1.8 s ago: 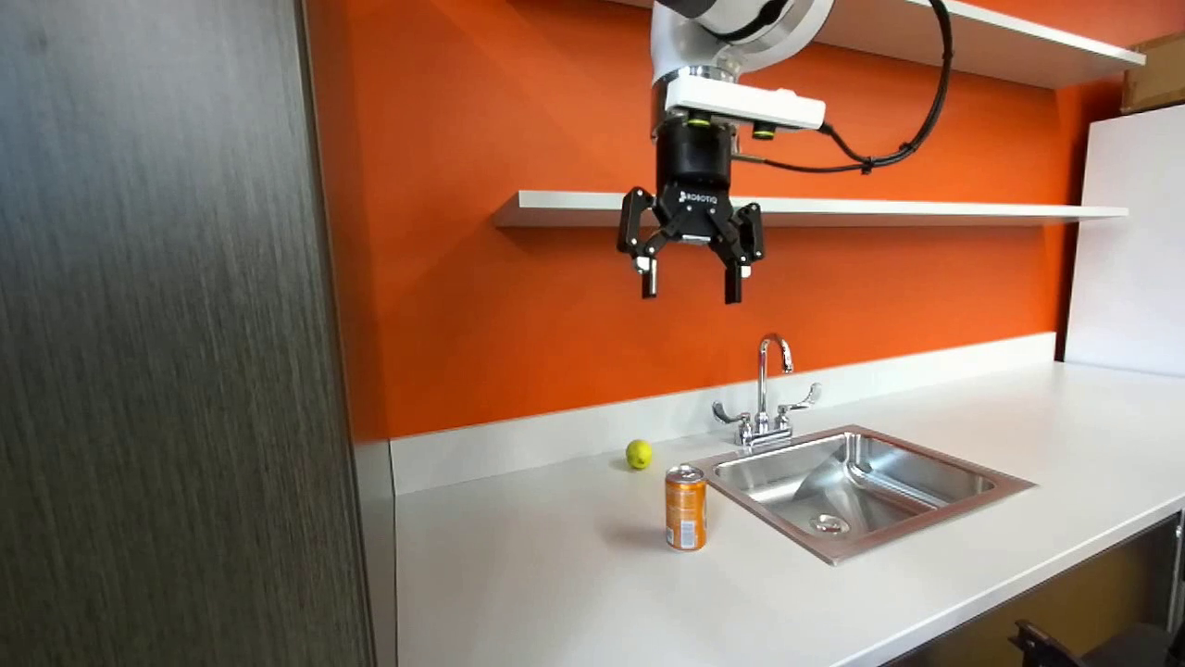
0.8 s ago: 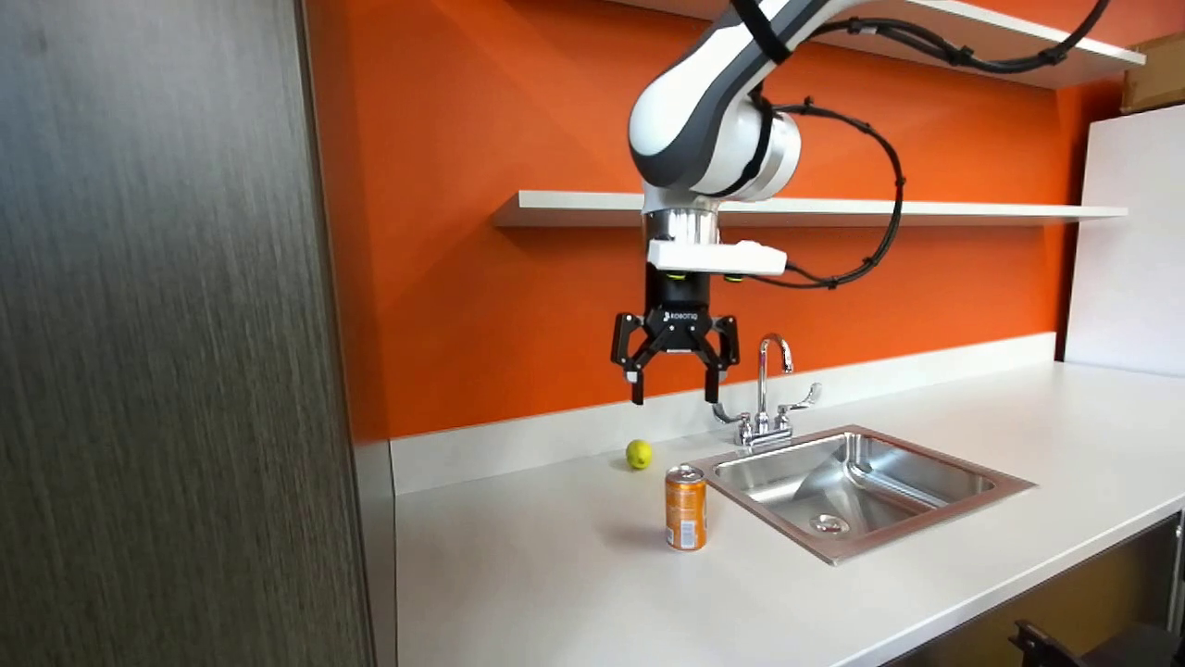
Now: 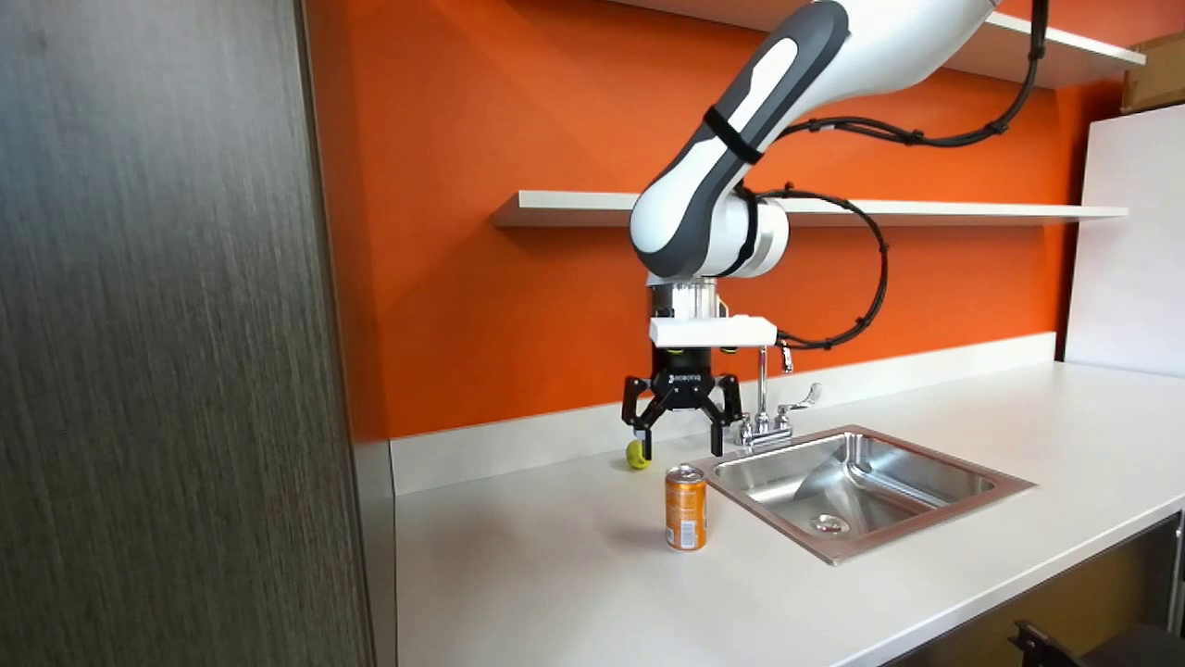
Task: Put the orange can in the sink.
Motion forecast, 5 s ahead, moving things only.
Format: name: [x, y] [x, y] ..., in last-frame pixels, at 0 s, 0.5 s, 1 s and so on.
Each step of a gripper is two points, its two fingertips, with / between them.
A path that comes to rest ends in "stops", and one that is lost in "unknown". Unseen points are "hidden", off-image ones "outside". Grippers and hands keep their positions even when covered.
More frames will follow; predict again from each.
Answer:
orange can: [685, 508] [685, 508] [685, 508] [685, 508] [684, 508] [683, 505] [679, 470] [675, 434] [686, 404] [732, 393] [784, 399]
gripper: [714, 453]/[651, 459] [712, 468]/[652, 472] [711, 474]/[652, 478] [710, 481]/[652, 485] [710, 486]/[651, 490] [703, 494]/[664, 497] [700, 480]/[661, 483] [695, 423]/[654, 424] [703, 389]/[661, 386] [758, 381]/[714, 374] [815, 394]/[768, 383]

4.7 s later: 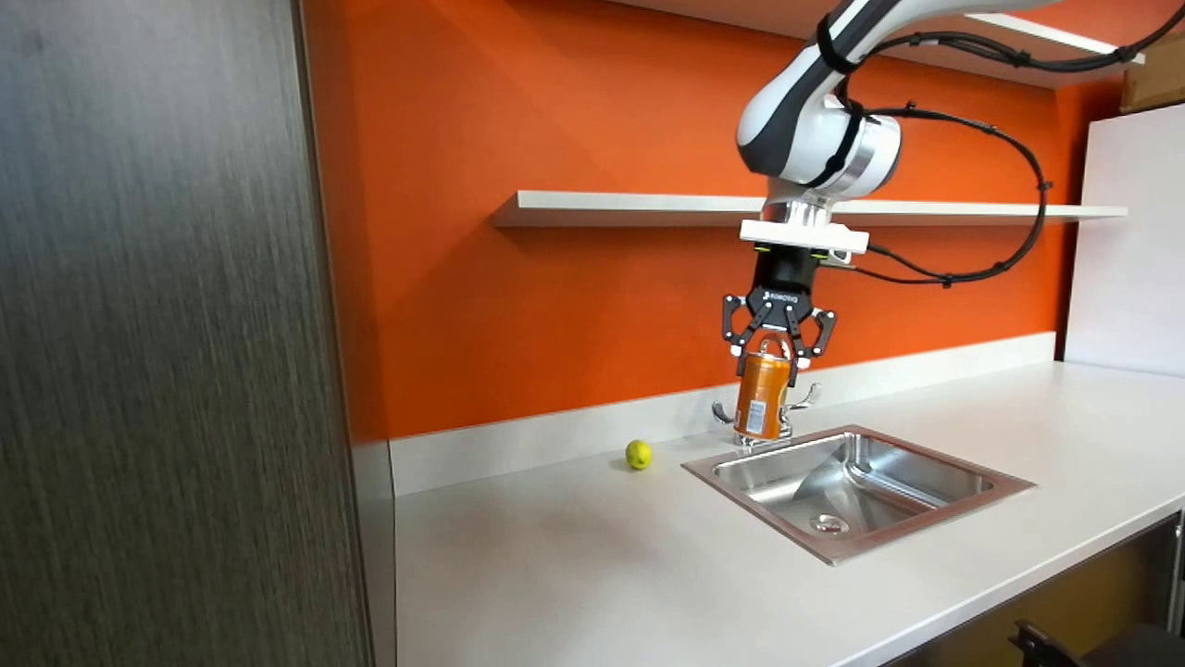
orange can: [761, 395] [804, 403] [817, 406] [811, 410] [802, 422] [797, 443] [798, 469] [798, 496] [798, 511] [796, 518] [796, 521]
gripper: [787, 387]/[741, 378] [834, 397]/[787, 386] [846, 401]/[798, 389] [842, 404]/[795, 393] [826, 412]/[784, 404] [819, 434]/[780, 428] [819, 461]/[782, 456] [819, 488]/[783, 483] [818, 505]/[782, 499] [817, 511]/[782, 504] [816, 514]/[782, 508]

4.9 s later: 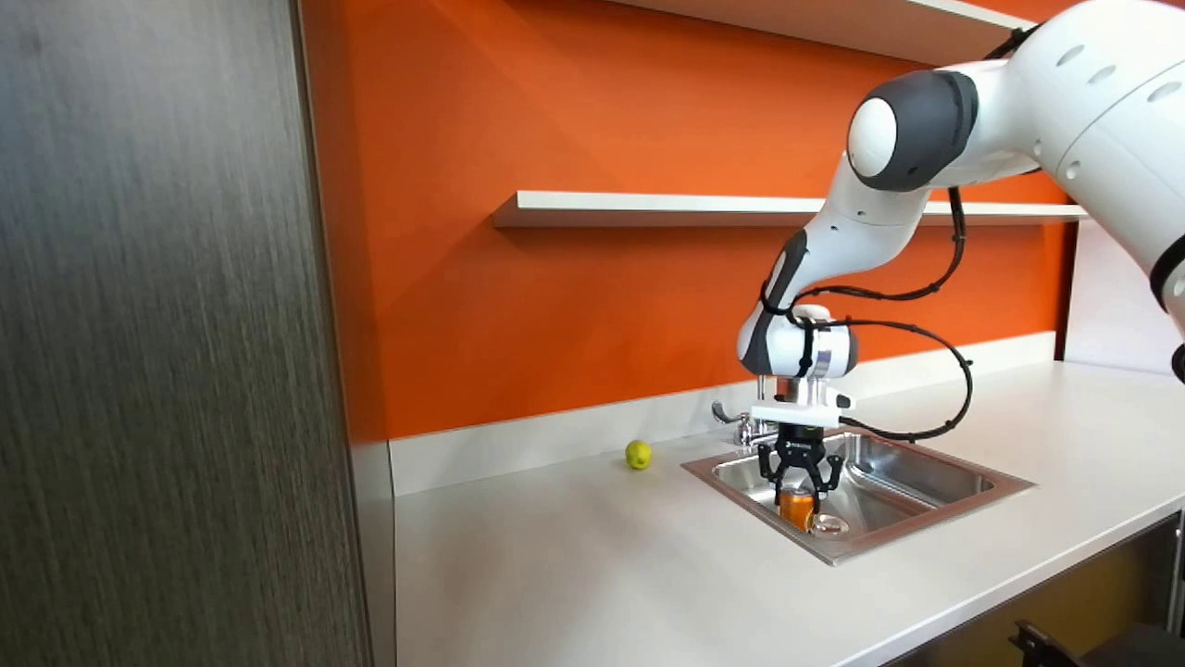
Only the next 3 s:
gripper: [816, 513]/[782, 507] [816, 515]/[782, 509] [822, 510]/[772, 499] [822, 488]/[772, 477] [834, 461]/[779, 452] [853, 468]/[788, 469] [887, 480]/[808, 487]

